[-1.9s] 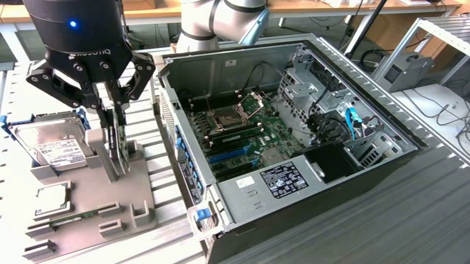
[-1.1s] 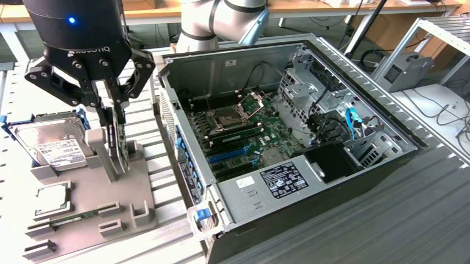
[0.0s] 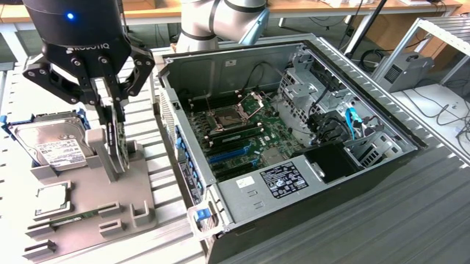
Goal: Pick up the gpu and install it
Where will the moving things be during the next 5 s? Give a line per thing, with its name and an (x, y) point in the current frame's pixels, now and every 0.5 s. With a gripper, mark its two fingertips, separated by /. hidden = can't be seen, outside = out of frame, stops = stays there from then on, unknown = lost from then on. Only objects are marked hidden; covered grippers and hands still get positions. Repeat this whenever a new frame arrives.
gripper: (120, 118)/(108, 120) (120, 118)/(108, 120) (120, 117)/(107, 119) (120, 116)/(107, 118) (120, 116)/(107, 118) (119, 115)/(107, 117) (119, 114)/(106, 116) (119, 113)/(106, 115) (118, 112)/(105, 114) stops

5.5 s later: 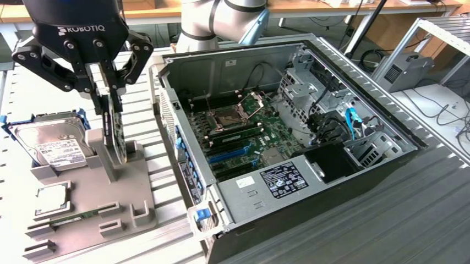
graphics card: (113, 124) (113, 123) (112, 122) (112, 121) (111, 120) (111, 120) (111, 118) (110, 117) stops
gripper: (117, 108)/(104, 110) (117, 108)/(104, 110) (117, 107)/(104, 109) (117, 106)/(103, 108) (116, 105)/(103, 107) (116, 104)/(102, 106) (115, 102)/(102, 104) (115, 101)/(101, 103) stops

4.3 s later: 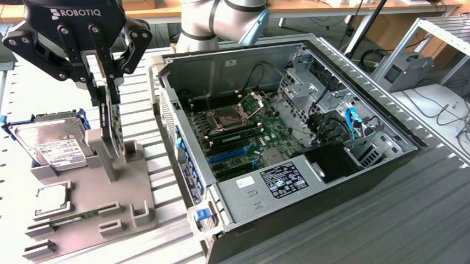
graphics card: (109, 116) (109, 115) (109, 114) (109, 114) (111, 113) (114, 113) (117, 112) (121, 111) (126, 110) (131, 109) (136, 108)
gripper: (115, 100)/(101, 102) (114, 98)/(100, 100) (114, 97)/(100, 99) (114, 97)/(100, 99) (114, 97)/(100, 99) (117, 97)/(104, 98) (122, 96)/(108, 98) (126, 95)/(112, 97) (130, 94)/(116, 96) (137, 93)/(124, 95) (140, 93)/(127, 94)

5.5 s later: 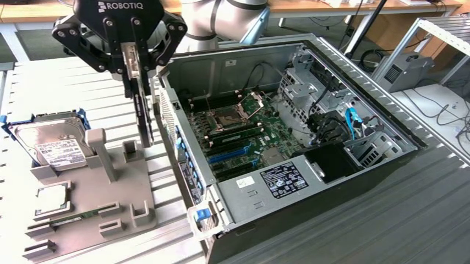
graphics card: (141, 107) (145, 106) (149, 105) (154, 104) (157, 103) (160, 103) (164, 102) (167, 101) (170, 101) (176, 100) (198, 97)
gripper: (145, 92)/(133, 93) (149, 91)/(136, 93) (153, 90)/(140, 92) (157, 90)/(144, 91) (160, 89)/(148, 91) (164, 89)/(152, 90) (167, 88)/(155, 90) (170, 87)/(158, 89) (173, 87)/(161, 89) (176, 86)/(164, 88) (197, 83)/(186, 84)

